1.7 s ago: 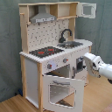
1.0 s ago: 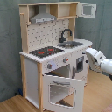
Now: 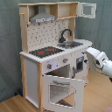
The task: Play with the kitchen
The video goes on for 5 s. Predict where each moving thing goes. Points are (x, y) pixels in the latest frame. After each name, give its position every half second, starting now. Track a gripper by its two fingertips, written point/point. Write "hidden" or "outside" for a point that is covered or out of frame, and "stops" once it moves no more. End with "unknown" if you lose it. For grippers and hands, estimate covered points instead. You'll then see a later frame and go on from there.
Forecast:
gripper: (83, 52)/(85, 60) (79, 54)/(81, 61) (74, 56)/(76, 64) (70, 59)/(71, 67) (67, 61)/(67, 70) (65, 65)/(65, 75) (64, 70)/(63, 81) (63, 75)/(62, 86) (62, 81)/(61, 92) (64, 89)/(64, 99) (68, 89)/(68, 99)

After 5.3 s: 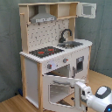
white oven door with window: (63, 95) (63, 93) (62, 91) (60, 89) (60, 88) (58, 87) (56, 86) stops
gripper: (71, 87)/(72, 97) (75, 84)/(75, 93) (78, 78)/(77, 87) (76, 75)/(76, 84) (72, 74)/(72, 83) (70, 71)/(69, 80) (67, 68)/(67, 76) (71, 70)/(71, 79) (75, 72)/(74, 80) (79, 73)/(78, 81) (82, 72)/(82, 81)

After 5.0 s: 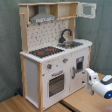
gripper: (82, 72)/(82, 81) (85, 71)/(85, 79) (86, 70)/(87, 77) (87, 70)/(89, 77) (87, 70)/(90, 76) (87, 69)/(91, 74) (87, 66)/(91, 71) (86, 63)/(91, 67) (83, 61)/(88, 66) (81, 60)/(85, 66) (78, 59)/(82, 65)

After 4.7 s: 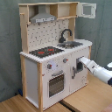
gripper: (80, 60)/(84, 66) (77, 59)/(81, 65) (74, 57)/(77, 63) (71, 56)/(74, 62) (70, 59)/(73, 66) (68, 59)/(71, 65) (66, 58)/(69, 64) (65, 59)/(66, 62) (65, 60)/(65, 60) stops

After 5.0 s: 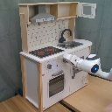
gripper: (65, 60)/(65, 60) (65, 60)/(65, 60) (65, 60)/(65, 60) (65, 60)/(65, 60) (65, 60)/(65, 60) (65, 60)/(65, 60) (65, 60)/(65, 60) (65, 60)/(65, 60) (62, 62)/(68, 57) (62, 61)/(68, 58) (62, 61)/(68, 58)

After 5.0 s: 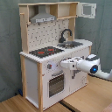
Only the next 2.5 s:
gripper: (62, 61)/(68, 58) (62, 60)/(68, 59) (62, 60)/(69, 60) (64, 61)/(71, 61) (66, 62)/(73, 62) (69, 62)/(76, 62)

